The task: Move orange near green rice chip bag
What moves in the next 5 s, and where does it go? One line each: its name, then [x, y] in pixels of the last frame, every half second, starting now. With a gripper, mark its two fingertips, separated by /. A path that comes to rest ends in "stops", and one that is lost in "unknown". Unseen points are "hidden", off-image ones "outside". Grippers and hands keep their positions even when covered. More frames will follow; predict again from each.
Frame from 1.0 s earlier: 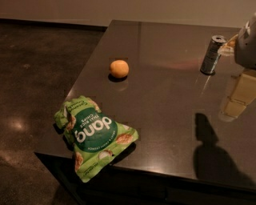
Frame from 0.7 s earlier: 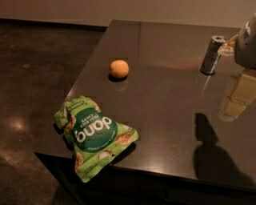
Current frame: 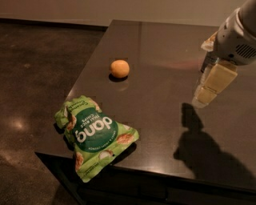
orange: [119, 69] [119, 69] [119, 69] [119, 69] [119, 69] [119, 69] [119, 69] [120, 69] [121, 68] [128, 66] [134, 68]
robot gripper: [197, 105]/[202, 47] [168, 97]/[182, 48] [145, 92]/[166, 49] [127, 84]/[149, 47] [116, 81]/[137, 48] [110, 80]/[129, 50] [108, 80]/[126, 53] [110, 78]/[123, 57] [114, 74]/[121, 61] [122, 73]/[128, 59] [131, 77]/[134, 60]

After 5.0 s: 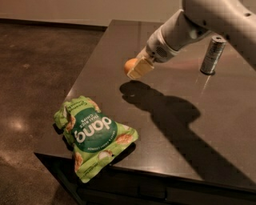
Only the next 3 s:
orange: [134, 68] [138, 77] [136, 88] [134, 99] [133, 105] stops
robot gripper: [131, 77]/[134, 60] [137, 87]/[135, 68] [138, 99]/[132, 78] [139, 110]/[128, 88] [139, 115]/[126, 94] [142, 118]/[123, 91] [152, 126]/[121, 78]

